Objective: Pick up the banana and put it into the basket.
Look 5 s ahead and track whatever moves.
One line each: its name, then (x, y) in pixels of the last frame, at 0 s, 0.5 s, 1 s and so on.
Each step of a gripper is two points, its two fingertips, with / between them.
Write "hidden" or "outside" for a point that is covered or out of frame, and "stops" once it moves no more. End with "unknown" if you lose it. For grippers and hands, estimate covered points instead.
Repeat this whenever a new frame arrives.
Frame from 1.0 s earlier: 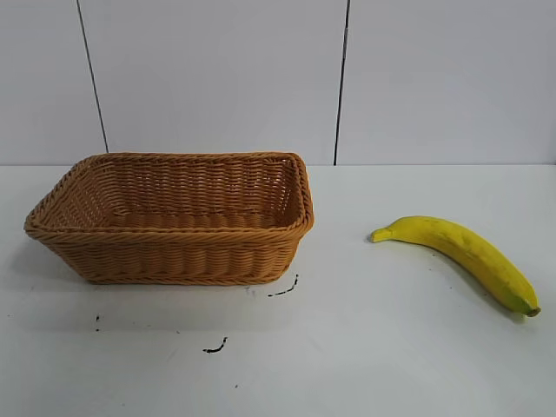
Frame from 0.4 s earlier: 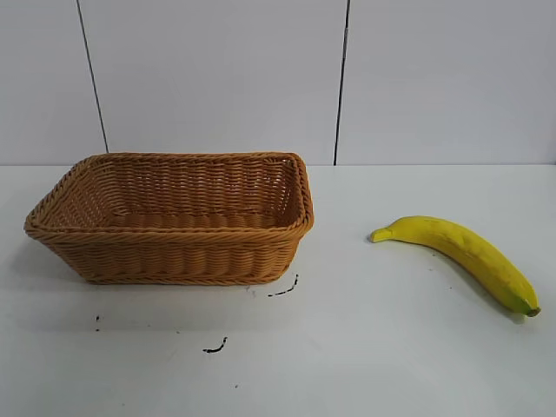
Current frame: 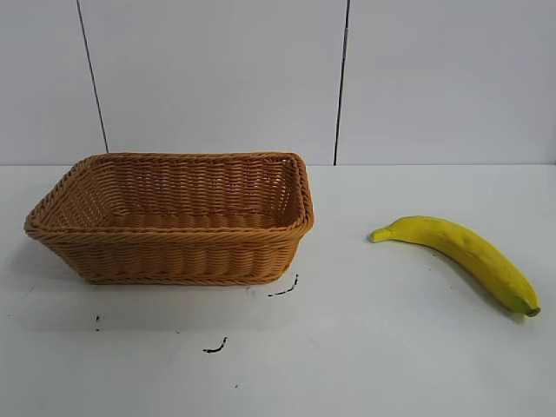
yellow banana: (467, 255) (467, 255) (467, 255) (467, 255) (467, 255) (467, 255) (467, 255) (467, 255) (474, 254) (484, 183) (443, 98)
black robot gripper: outside outside (529, 145)/(554, 135) (474, 176)/(540, 158) (447, 236)/(511, 220) (438, 259)/(500, 244) (443, 263)/(506, 246) (444, 273)/(507, 255) (464, 271)/(504, 256) (477, 200)/(513, 185) (439, 116)/(475, 101)

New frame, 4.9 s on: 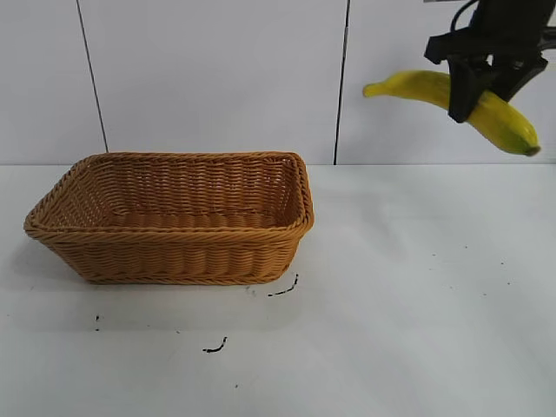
yellow banana: (463, 104) (339, 63) (186, 83) (172, 154) (180, 197) (190, 211) stops
black robot gripper: (458, 122)/(495, 108) (340, 84)/(371, 68) (197, 106)/(219, 89) (171, 174)/(195, 162) (170, 205)/(198, 184) (170, 169)/(218, 133) (234, 104)/(301, 83) (381, 90)/(451, 82) (462, 135)/(516, 131) (545, 183)/(554, 182) outside

